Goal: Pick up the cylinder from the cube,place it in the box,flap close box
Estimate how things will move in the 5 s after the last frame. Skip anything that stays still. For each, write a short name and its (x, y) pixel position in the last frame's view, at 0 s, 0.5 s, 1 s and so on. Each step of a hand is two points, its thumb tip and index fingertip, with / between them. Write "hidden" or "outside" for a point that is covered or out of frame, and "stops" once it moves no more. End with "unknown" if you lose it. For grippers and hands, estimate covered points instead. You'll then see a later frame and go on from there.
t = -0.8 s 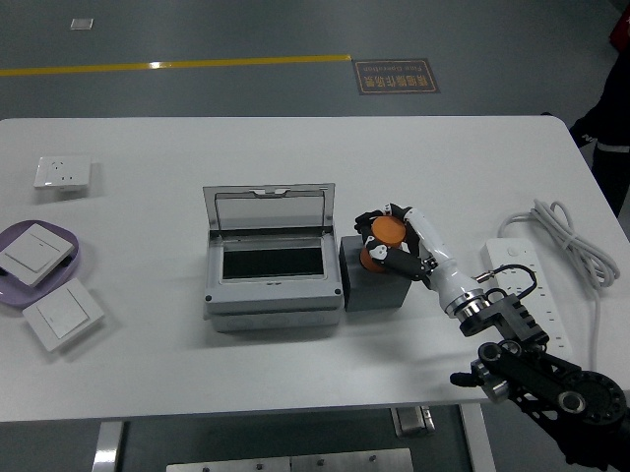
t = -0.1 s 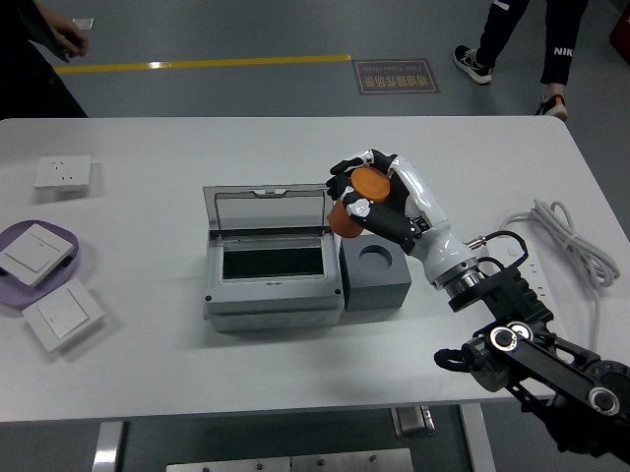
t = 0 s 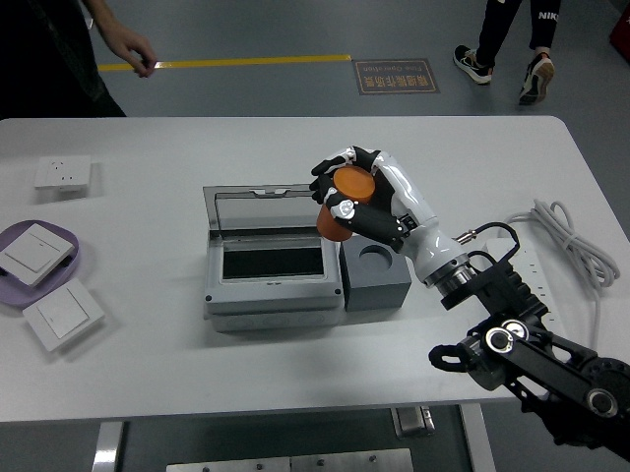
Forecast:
orange cylinder: (345, 204) (303, 253) (311, 249) (302, 253) (290, 258) (269, 272) hidden hidden hidden hidden hidden
transparent box lid: (270, 208) (270, 208) (270, 208) (270, 208) (270, 208) (270, 208) (270, 208) (270, 210) (271, 229) (272, 256) (272, 256)
white and black robot hand: (326, 193)/(313, 172) (266, 260)/(248, 246) (277, 264)/(266, 252) (267, 269)/(250, 248) (256, 275)/(236, 243) (235, 278)/(222, 230) (220, 230)/(215, 170) (279, 193)/(277, 159) (266, 230)/(262, 196) (278, 257)/(272, 223) (349, 209)/(349, 177)
human hand on the left: outside (112, 109)/(109, 130) (233, 185)/(208, 234) (233, 185)/(207, 237) (232, 186)/(207, 239) (231, 185)/(207, 239) (229, 182)/(207, 239) (232, 182)/(207, 239) (232, 182)/(207, 239) (222, 161)/(203, 223) outside
human hand on the right: (143, 73)/(150, 75) (302, 184)/(345, 210) (305, 187)/(344, 216) (302, 185)/(339, 221) (300, 184)/(336, 226) (299, 183)/(336, 227) (302, 180)/(337, 228) (302, 181)/(337, 231) (304, 181)/(336, 224) (297, 185)/(338, 212) outside

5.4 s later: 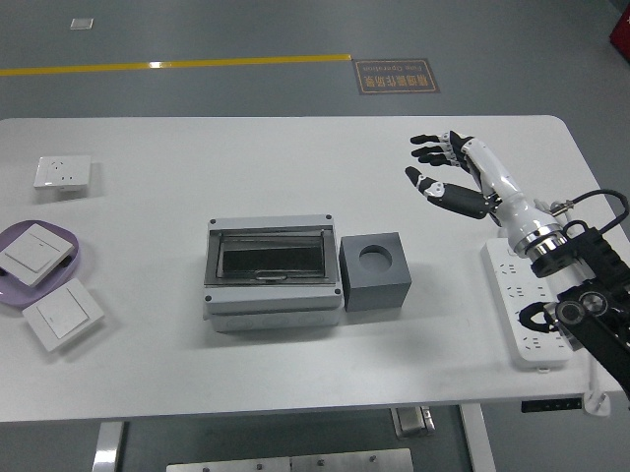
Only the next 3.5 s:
white and black robot hand: (407, 170)/(411, 140) (495, 126)/(503, 101) (502, 121)/(516, 92) (491, 121)/(514, 81) (490, 117)/(508, 81) (481, 120)/(495, 85) (479, 123)/(497, 85) (486, 117)/(511, 75)

